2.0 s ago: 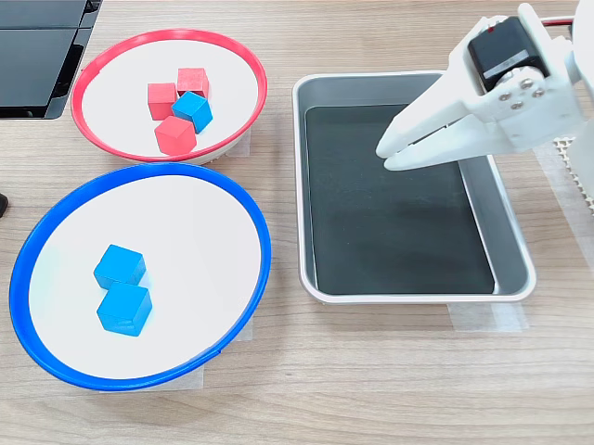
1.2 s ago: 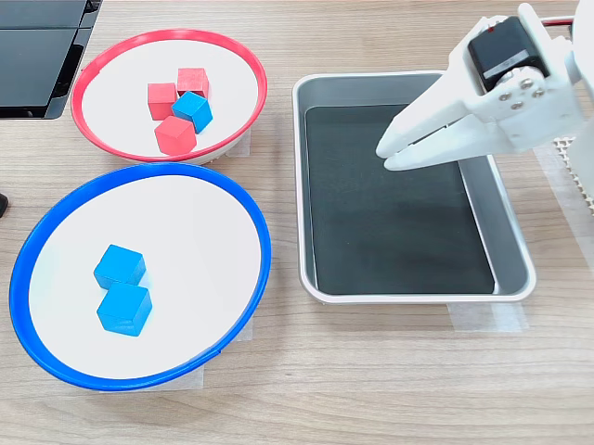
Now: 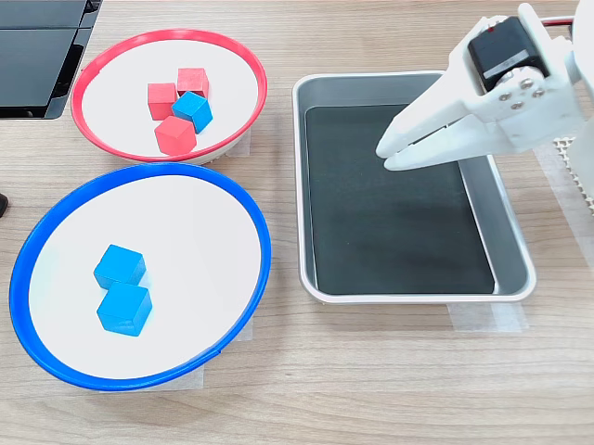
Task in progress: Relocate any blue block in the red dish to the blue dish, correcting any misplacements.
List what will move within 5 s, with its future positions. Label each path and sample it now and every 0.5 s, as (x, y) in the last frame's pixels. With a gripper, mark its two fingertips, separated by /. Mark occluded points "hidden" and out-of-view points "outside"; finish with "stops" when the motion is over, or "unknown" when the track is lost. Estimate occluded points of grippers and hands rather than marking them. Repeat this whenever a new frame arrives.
red block: (162, 101) (162, 101) (162, 101) (162, 101) (162, 101) (162, 101) (162, 101) (161, 101) (156, 102) (151, 104) (147, 105)
white robot gripper: (379, 154)/(386, 166) (361, 102)/(370, 116) (312, 75)/(324, 90) (240, 64)/(260, 80) (194, 66)/(223, 83) (188, 87)/(226, 106) (183, 93)/(220, 113) (179, 95)/(213, 116) (175, 95)/(207, 119) (170, 95)/(201, 122) (170, 94)/(201, 122)

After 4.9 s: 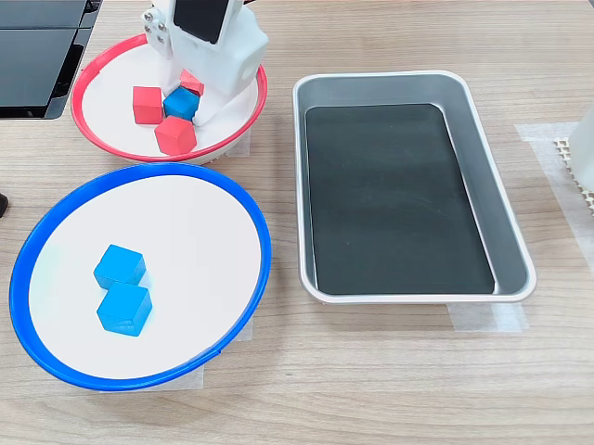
blue block: (181, 105) (199, 94) (217, 83) (235, 71) (207, 140) (179, 208) (176, 270) (170, 277) stops
red block: (193, 84) (191, 88) (188, 92) stops
white robot gripper: (167, 95)/(197, 124) (180, 86)/(218, 112) (192, 76)/(239, 100) (205, 67)/(261, 88) (177, 137)/(233, 152) (148, 207)/(205, 216) (146, 270)/(203, 273) (150, 272)/(210, 271) (168, 182)/(199, 188) (250, 148)/(268, 158) (347, 133)/(358, 145)

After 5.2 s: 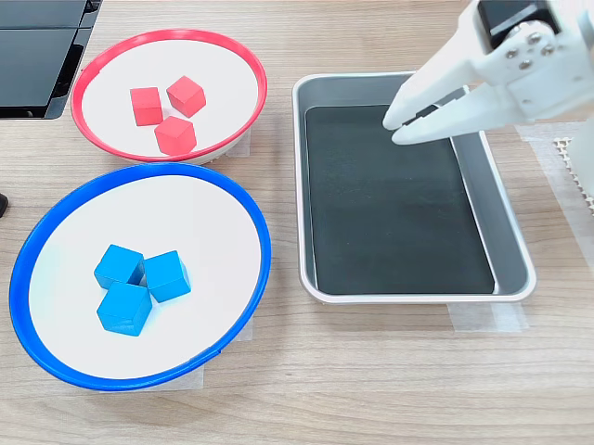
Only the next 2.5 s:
white robot gripper: (386, 127)/(394, 140) (394, 144)/(403, 156) (397, 151)/(407, 162) stops

